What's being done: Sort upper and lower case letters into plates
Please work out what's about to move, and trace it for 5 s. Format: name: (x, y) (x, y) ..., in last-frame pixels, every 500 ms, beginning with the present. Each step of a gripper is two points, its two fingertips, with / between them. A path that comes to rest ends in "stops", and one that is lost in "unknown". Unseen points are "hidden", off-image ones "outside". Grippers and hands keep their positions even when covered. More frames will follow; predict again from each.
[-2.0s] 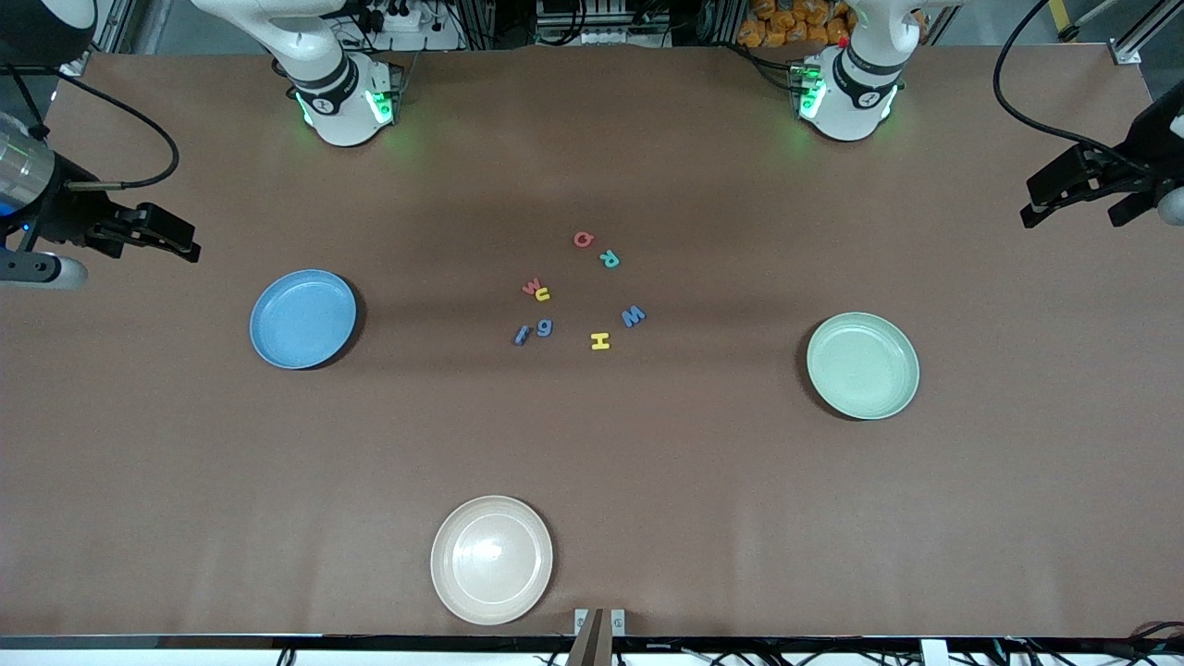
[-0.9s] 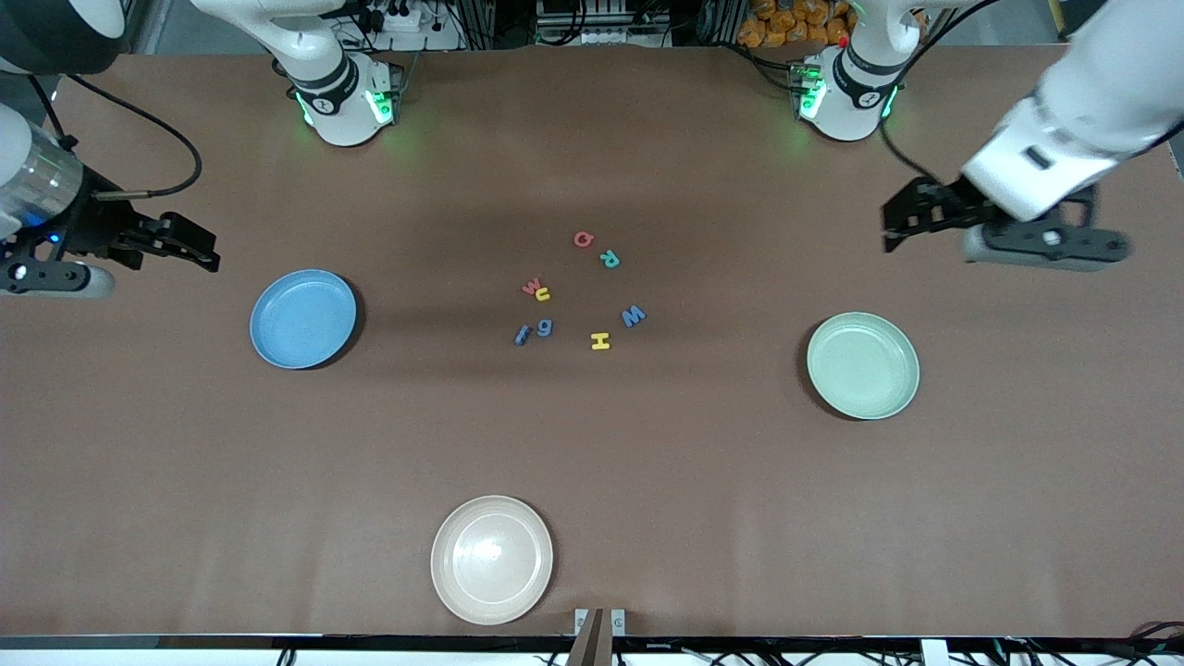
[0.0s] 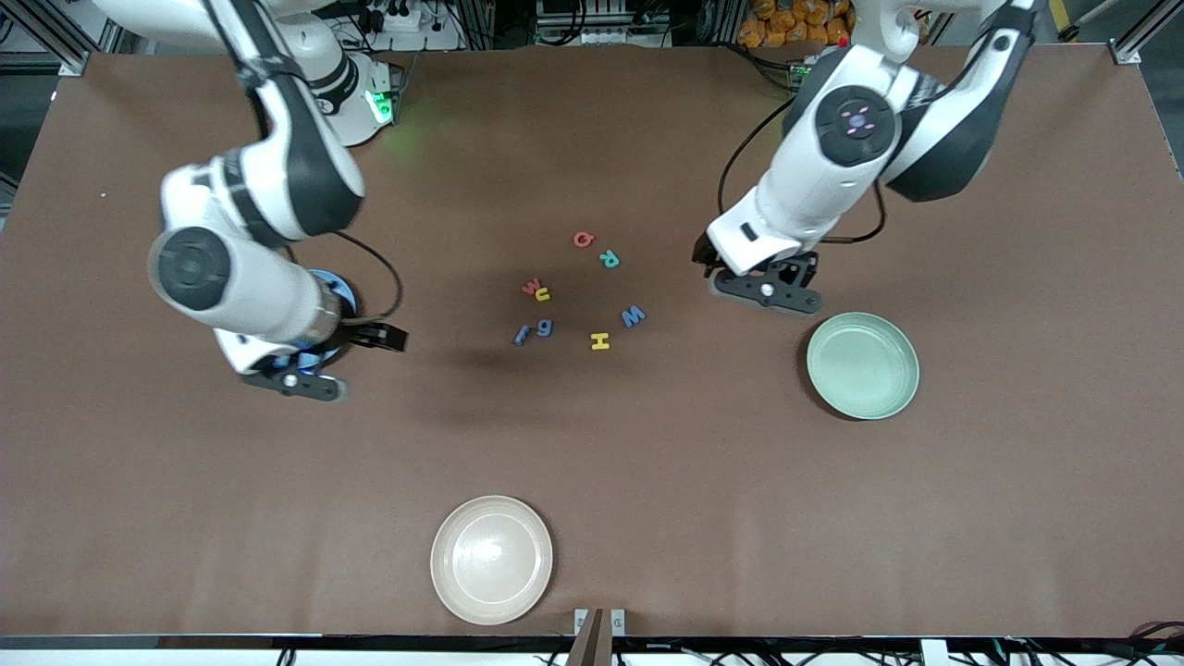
robot's left gripper: (709, 274)/(769, 288) (656, 284)/(711, 295) (627, 287)/(677, 303) (611, 285)/(653, 309) (619, 283)/(654, 314) (624, 289)/(654, 319) (623, 294)/(650, 321) (622, 300)/(643, 323) (624, 309)/(640, 326) (634, 325)/(646, 336) (759, 345)/(778, 353)
robot's right gripper: (339, 335)/(395, 346) (432, 354)/(482, 368) (454, 358)/(500, 373) (471, 344)/(515, 359) (475, 344)/(519, 358) (496, 332)/(539, 345) (496, 332)/(539, 346) (503, 326)/(546, 340) stops

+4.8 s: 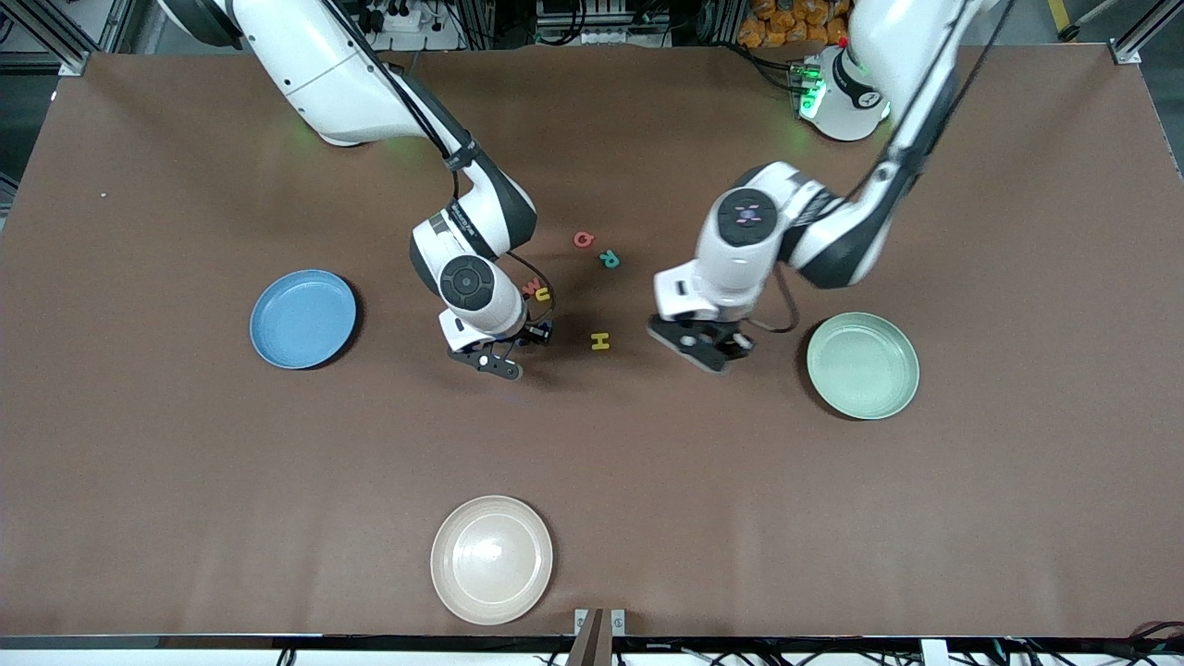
blue letter i: hidden hidden hidden hidden hidden (298, 388) (240, 375) (227, 366) (228, 366) (229, 366) hidden
robot's left gripper: (695, 345)/(711, 356) (831, 344)/(852, 350) (880, 345)/(900, 349) (870, 359)/(903, 366) (859, 359)/(919, 370) (813, 337)/(876, 345) (737, 311)/(799, 313) (656, 282)/(713, 278) (587, 266)/(638, 260) (580, 263)/(627, 253) (586, 262)/(630, 248)
robot's right gripper: (509, 330)/(538, 341) (511, 332)/(536, 340) (516, 333)/(533, 339) (523, 338)/(527, 339) (474, 346)/(479, 348) (355, 334)/(360, 335) (296, 321)/(300, 321) (295, 317)/(300, 318) (285, 316)/(311, 318) (288, 318)/(332, 325) (332, 324)/(377, 328)

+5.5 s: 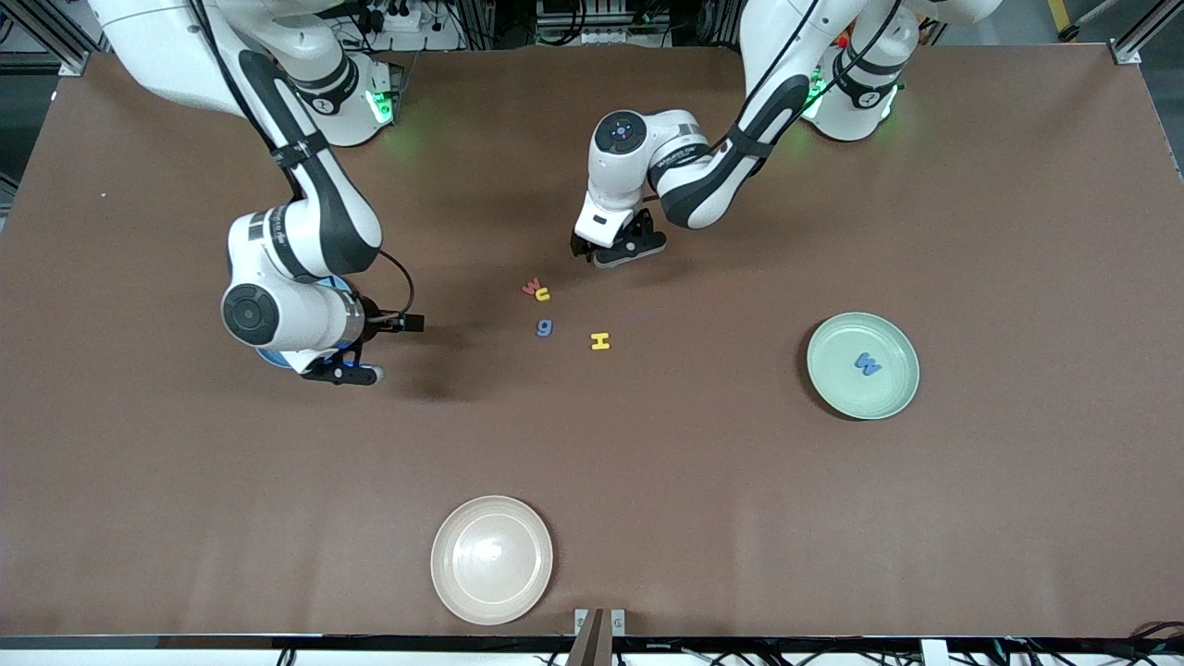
robot's left gripper: (588, 258)/(630, 246) (589, 259)/(628, 248) (595, 260)/(624, 252) (600, 260)/(613, 256) (623, 290)/(637, 287) (715, 311)/(732, 309) (827, 308)/(846, 308) (866, 309)/(884, 310) (879, 326)/(895, 327) (869, 339)/(896, 341) (827, 340)/(881, 340)
robot's right gripper: (373, 322)/(419, 325) (399, 323)/(445, 329) (417, 325)/(463, 333) (458, 330)/(503, 338) (486, 332)/(531, 340) (507, 327)/(553, 333) (519, 329)/(564, 333) (530, 322)/(575, 326) stops

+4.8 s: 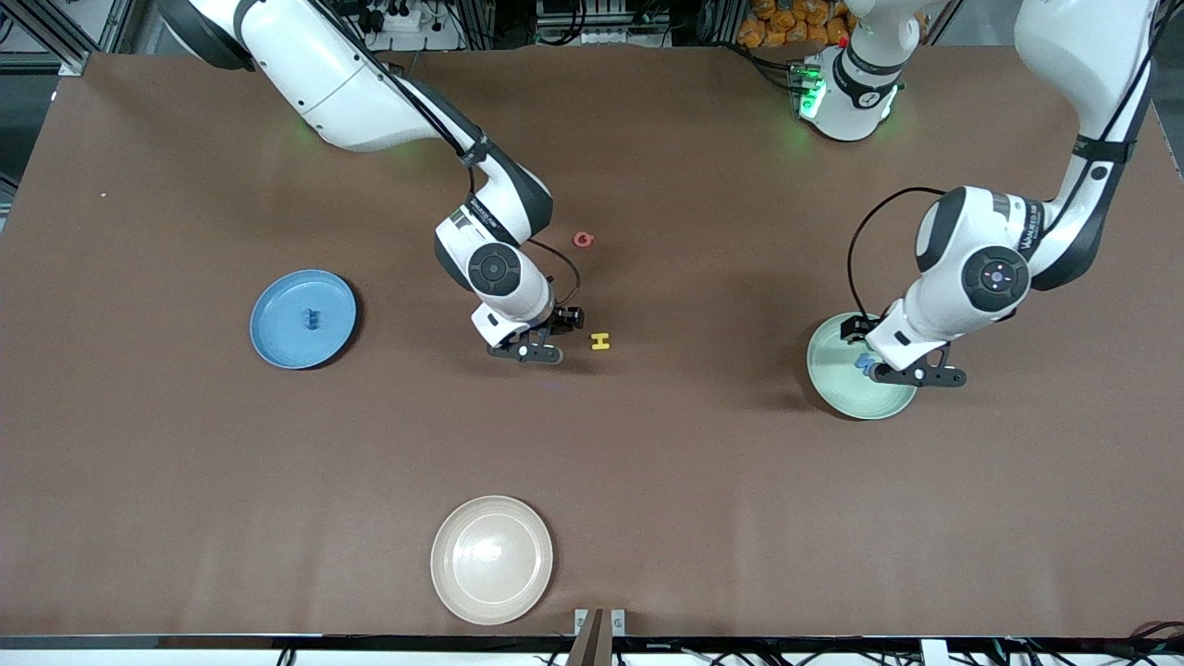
robot's left gripper: (854, 341)/(901, 344) (779, 329)/(833, 327) (714, 306)/(766, 301) (673, 288)/(725, 283) (655, 284)/(707, 283) (638, 278)/(690, 279) (638, 278)/(689, 279) (636, 278)/(688, 280) (620, 279)/(673, 284) (598, 317)/(651, 321) (586, 336)/(636, 337)
robot's right gripper: (534, 324)/(571, 327) (544, 326)/(568, 328) (544, 326)/(567, 328) (544, 327)/(567, 329) (542, 330)/(565, 332) (541, 332)/(563, 334) (545, 334)/(560, 335) (541, 339)/(556, 341) (520, 342)/(535, 344) (408, 354)/(424, 354) (318, 331)/(332, 329)

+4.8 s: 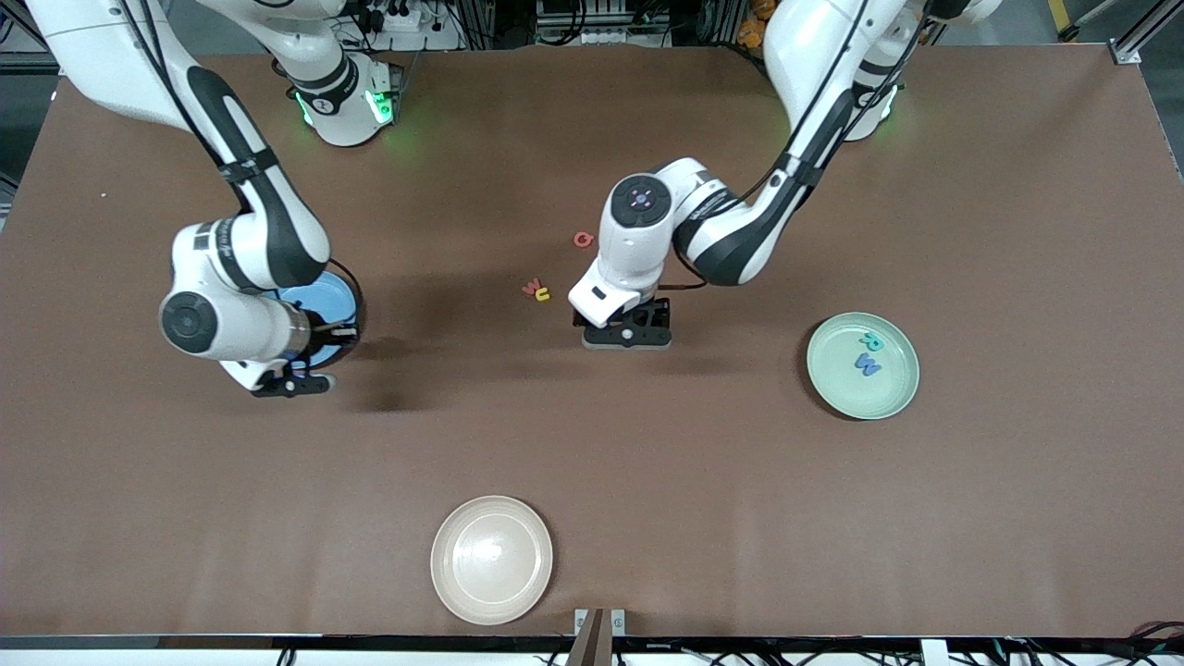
robot's left gripper: (591, 333)/(643, 334) (586, 338)/(634, 337) (581, 335)/(625, 333) (582, 335)/(620, 333) (582, 336)/(618, 334) (583, 338)/(618, 337) (587, 340)/(620, 340) (590, 341)/(621, 341) (593, 344)/(615, 345) (602, 360)/(620, 360) (678, 375)/(699, 374)
robot's right gripper: (342, 341)/(357, 340) (292, 326)/(307, 324) (286, 323)/(323, 319) (289, 320)/(333, 320) (308, 319)/(353, 323) (330, 317)/(375, 322) (373, 311)/(417, 320) (382, 309)/(427, 319) stops

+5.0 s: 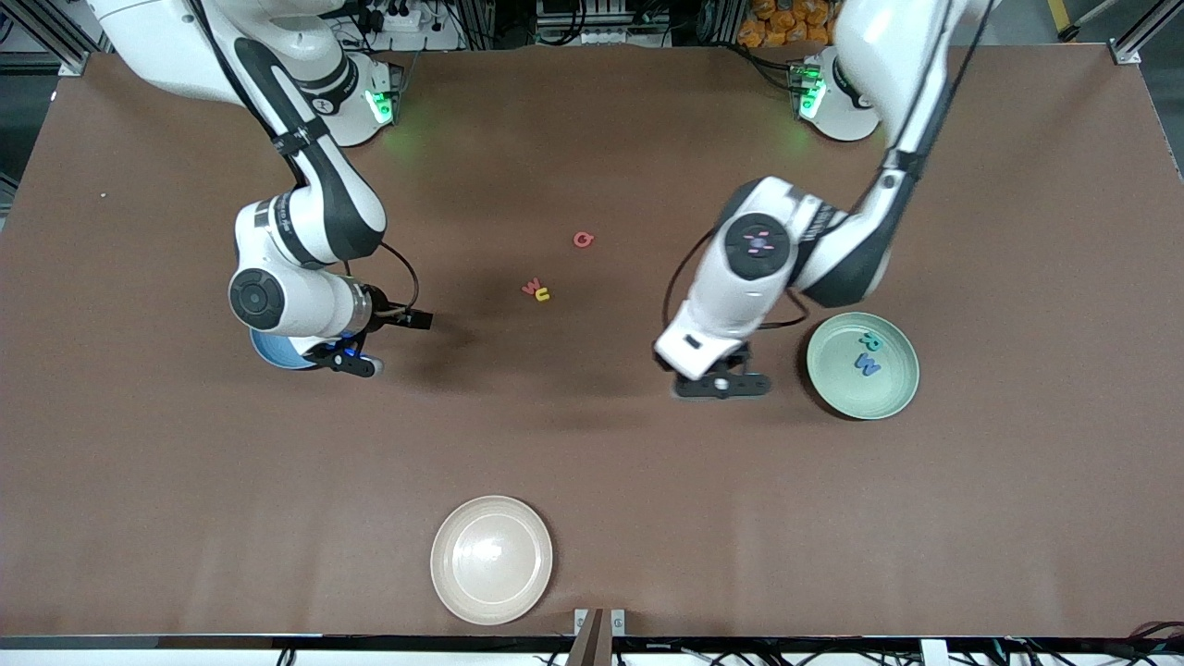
robot's left gripper: (673, 375)/(694, 375) (790, 358)/(810, 357) (827, 339)/(846, 337) (855, 346)/(878, 343) (845, 360)/(898, 356) (785, 342)/(841, 346) (679, 293)/(732, 306) (613, 259)/(662, 277) stops
robot's right gripper: (383, 309)/(427, 320) (430, 303)/(476, 307) (491, 288)/(539, 284) (504, 284)/(549, 274) (515, 294)/(558, 278) (515, 296)/(556, 280) stops

